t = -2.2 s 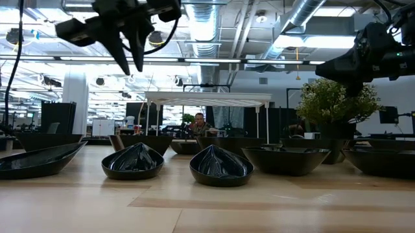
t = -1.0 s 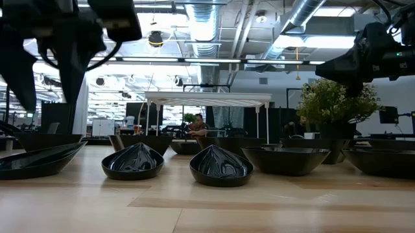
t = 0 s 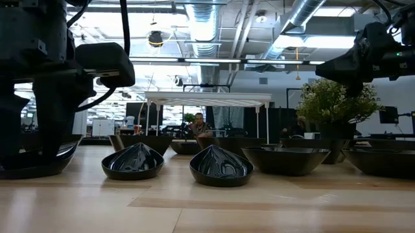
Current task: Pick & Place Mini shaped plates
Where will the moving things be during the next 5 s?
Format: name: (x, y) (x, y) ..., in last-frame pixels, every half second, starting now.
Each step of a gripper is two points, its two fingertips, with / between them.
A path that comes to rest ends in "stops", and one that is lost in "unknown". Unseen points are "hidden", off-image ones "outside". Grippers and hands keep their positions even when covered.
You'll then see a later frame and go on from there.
black teardrop mini plate: (34, 162) (36, 161) (43, 161) (52, 145) (68, 126) (97, 106) (140, 90) (166, 84) (183, 81) (200, 60) (201, 56)
robot's left gripper: (29, 188)/(64, 182) (38, 186)/(55, 183) (46, 185)/(47, 184) (44, 174)/(45, 174) (68, 139)/(68, 139) (80, 133)/(80, 133) (141, 106)/(141, 106) (160, 99)/(160, 99) (178, 96)/(178, 96) (195, 71)/(195, 71) (195, 69)/(195, 69)

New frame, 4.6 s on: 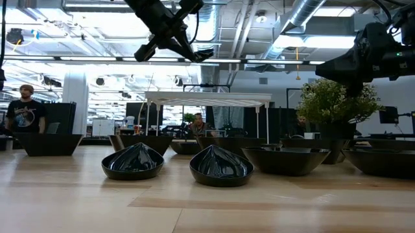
black teardrop mini plate: (203, 56) (201, 56) (190, 53) (169, 64) (169, 62) (167, 65) (162, 75) (162, 81) (163, 87) (163, 87) (161, 83)
robot's left gripper: (196, 69)/(196, 69) (195, 70)/(195, 70) (186, 63)/(186, 63) (159, 75)/(159, 75) (154, 75)/(154, 75) (160, 80)/(160, 80) (155, 87)/(155, 87) (153, 89)/(153, 89) (155, 94)/(155, 94) (156, 93)/(156, 93) (154, 91)/(154, 90)

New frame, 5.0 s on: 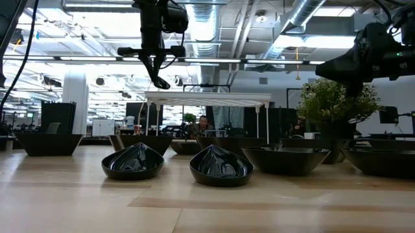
robot's left gripper: (154, 91)/(154, 90) (152, 91)/(155, 90) (153, 90)/(158, 90) (158, 72)/(163, 72) (169, 55)/(174, 53) (179, 42)/(184, 39) (190, 29)/(196, 25) (199, 21)/(206, 16) (192, 44)/(207, 39) (157, 98)/(181, 93) (127, 143)/(164, 141)

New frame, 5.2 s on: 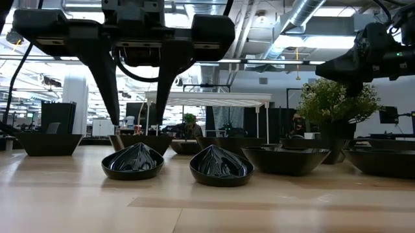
black teardrop mini plate: (133, 163) (133, 163) (133, 163) (137, 163) (144, 162) (148, 161) (141, 95) (178, 45) (165, 54) (162, 65) (161, 76)
robot's left gripper: (128, 146)/(166, 143) (105, 166)/(143, 166) (110, 177)/(138, 177) (129, 180)/(152, 177) (139, 179)/(148, 178) (136, 179)/(136, 179) (136, 115)/(136, 115) (167, 64)/(167, 64) (158, 64)/(158, 64) (151, 75)/(151, 75) (161, 88)/(161, 87)

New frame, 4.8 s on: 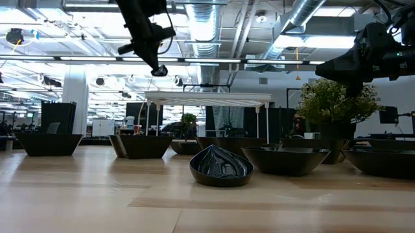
black teardrop mini plate: (160, 71) (162, 83) (158, 85) (159, 86) (161, 88) (161, 88) (160, 90) stops
robot's left gripper: (158, 79)/(158, 79) (160, 90)/(160, 90) (157, 91)/(157, 91) (158, 95)/(158, 95) (160, 94)/(160, 94) (158, 95)/(158, 95) (157, 95)/(159, 95) (157, 94)/(161, 92) (166, 71)/(171, 69) (175, 53)/(181, 49) (197, 38)/(205, 32)

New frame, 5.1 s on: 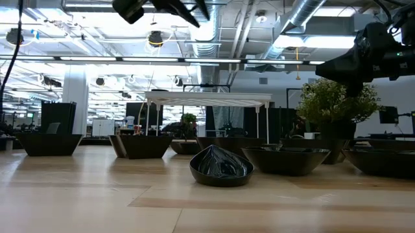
robot's left gripper: (206, 41)/(214, 34) (251, 59)/(261, 50) (252, 61)/(262, 50) (236, 76)/(248, 67) (230, 104)/(245, 94) (208, 116)/(231, 103) (202, 147)/(227, 135) (201, 155)/(226, 143) (189, 167)/(214, 157) (196, 166)/(221, 155) (200, 168)/(223, 157)

